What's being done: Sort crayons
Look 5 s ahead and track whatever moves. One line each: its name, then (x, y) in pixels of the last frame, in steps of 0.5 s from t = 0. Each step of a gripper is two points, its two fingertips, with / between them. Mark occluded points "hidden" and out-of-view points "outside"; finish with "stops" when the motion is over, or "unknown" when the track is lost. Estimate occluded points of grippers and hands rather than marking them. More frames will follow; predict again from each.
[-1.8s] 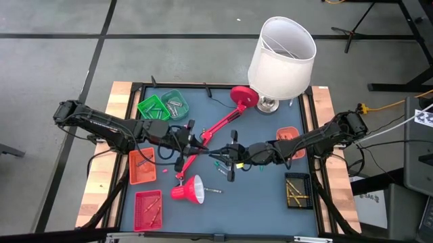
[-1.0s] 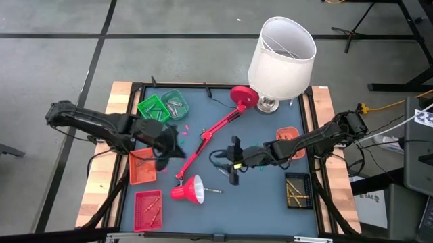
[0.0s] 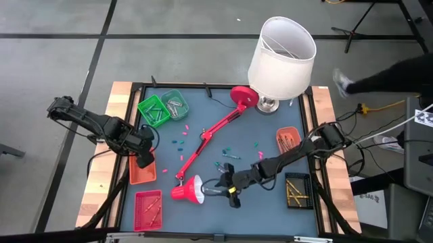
silver crayon: (213, 190) (213, 190) (213, 190) (213, 190) (213, 190) (218, 188) (214, 159) (204, 144) (201, 143) stops
robot's left gripper: (146, 151)/(148, 153) (148, 151)/(150, 154) (150, 150)/(152, 153) (157, 146)/(159, 149) (161, 146)/(163, 149) (165, 143)/(167, 147) (175, 144)/(176, 148) (193, 140)/(193, 145) (205, 143)/(204, 149) stops
robot's right gripper: (216, 194)/(215, 186) (216, 195)/(216, 188) (218, 195)/(218, 187) (219, 194)/(218, 187) (219, 191)/(219, 190) (222, 189)/(222, 188) (222, 165)/(222, 165) (208, 145)/(208, 144) stops

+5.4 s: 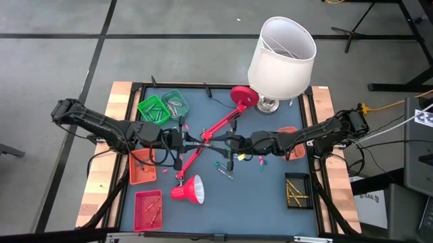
silver crayon: (200, 144) (200, 136) (184, 115) hidden hidden hidden hidden (174, 104) stops
robot's left gripper: (205, 145)/(205, 145) (203, 137)/(203, 137) (189, 120)/(189, 121) (172, 105)/(172, 105) (177, 103)/(177, 104) (184, 104)/(186, 109) (199, 123)/(199, 127) (200, 129)/(200, 133) (202, 130)/(202, 134) (213, 125)/(213, 129) (207, 127)/(207, 130)
robot's right gripper: (208, 146)/(209, 139) (213, 151)/(214, 144) (217, 153)/(217, 146) stops

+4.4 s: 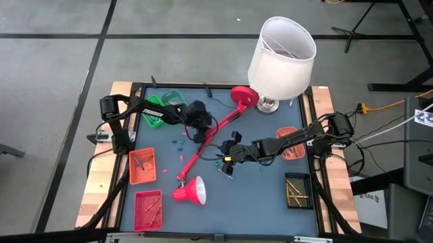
gold crayon: hidden hidden (204, 136) (204, 136) (204, 136) (205, 137) (207, 138) (211, 140) (219, 145) (231, 157) (267, 181)
robot's left gripper: (212, 127)/(212, 130) (208, 126)/(208, 130) (202, 126)/(202, 129) (195, 132)/(195, 136) stops
robot's right gripper: (216, 154)/(218, 148) (216, 154)/(218, 148) (218, 148)/(220, 142) (219, 140)/(221, 134) (214, 140)/(215, 135) (212, 142)/(214, 136) (213, 142)/(213, 140) (216, 143)/(216, 142) (227, 144)/(227, 143) (237, 155)/(237, 154) (271, 183)/(272, 182)

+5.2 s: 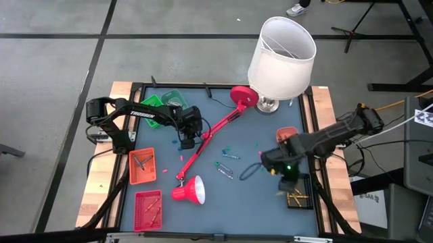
gold crayon: (285, 193) (296, 193) stops
green crayon: (231, 157) (231, 157) (231, 157) (231, 157) (231, 157) (231, 157) (231, 157) (231, 157) (231, 157) (225, 154) (207, 148)
robot's left gripper: (197, 134)/(197, 137) (197, 132)/(197, 136) (197, 128)/(197, 131) (197, 147)/(196, 151) (199, 154)/(198, 158) (199, 153)/(198, 157) (201, 152)/(200, 156) (201, 152)/(200, 156) (201, 152)/(200, 155) (195, 149)/(194, 153) (185, 144)/(184, 148)
robot's right gripper: (289, 189)/(289, 189) (309, 195)/(309, 195) (305, 186)/(305, 185) (303, 188)/(306, 182) (277, 190)/(278, 184) (237, 164)/(238, 157) (232, 158)/(234, 152) (235, 159)/(236, 155) (236, 158)/(236, 158) (229, 158)/(229, 157) (203, 144)/(203, 143)

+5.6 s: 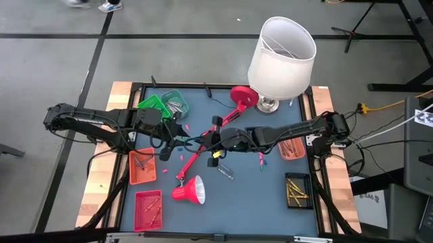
robot's left gripper: (193, 140)/(192, 145) (194, 136)/(193, 141) (194, 137)/(193, 141) (194, 139)/(194, 140) (194, 139)/(193, 140) (176, 126)/(176, 126) (155, 114)/(155, 114) (149, 108)/(150, 109) stops
robot's right gripper: (195, 140)/(196, 139) (196, 140)/(196, 139) (196, 140)/(197, 139) (196, 140)/(197, 139) (197, 143)/(197, 139) (212, 151)/(212, 144) (214, 154)/(215, 147) (218, 168)/(218, 162) (221, 174)/(223, 167) (227, 183)/(228, 176) (230, 180)/(231, 175)

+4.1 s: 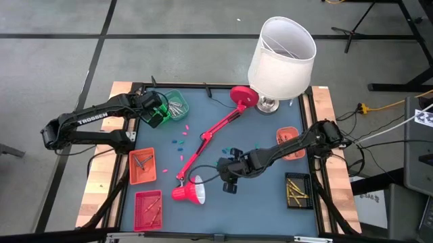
gray crayon: hidden hidden hidden (225, 173) (225, 173) (225, 173) (221, 169) (210, 157) (199, 146) (192, 139) (191, 138)
robot's left gripper: (147, 107)/(150, 110) (147, 107)/(150, 110) (147, 107)/(150, 110) (147, 107)/(150, 110) (149, 109)/(153, 112) (165, 116)/(167, 119) (178, 122)/(179, 126) (181, 127)/(182, 131) (189, 132)/(188, 138) (194, 135)/(192, 141) (195, 135)/(193, 141)
robot's right gripper: (223, 176)/(224, 169) (228, 182)/(229, 176) (231, 180)/(232, 175) (231, 180)/(232, 175) (231, 180)/(233, 175) (232, 177)/(232, 177) (231, 177)/(231, 176) (217, 162)/(218, 161) (199, 141)/(199, 140) (195, 140)/(195, 139) (195, 140)/(195, 139)

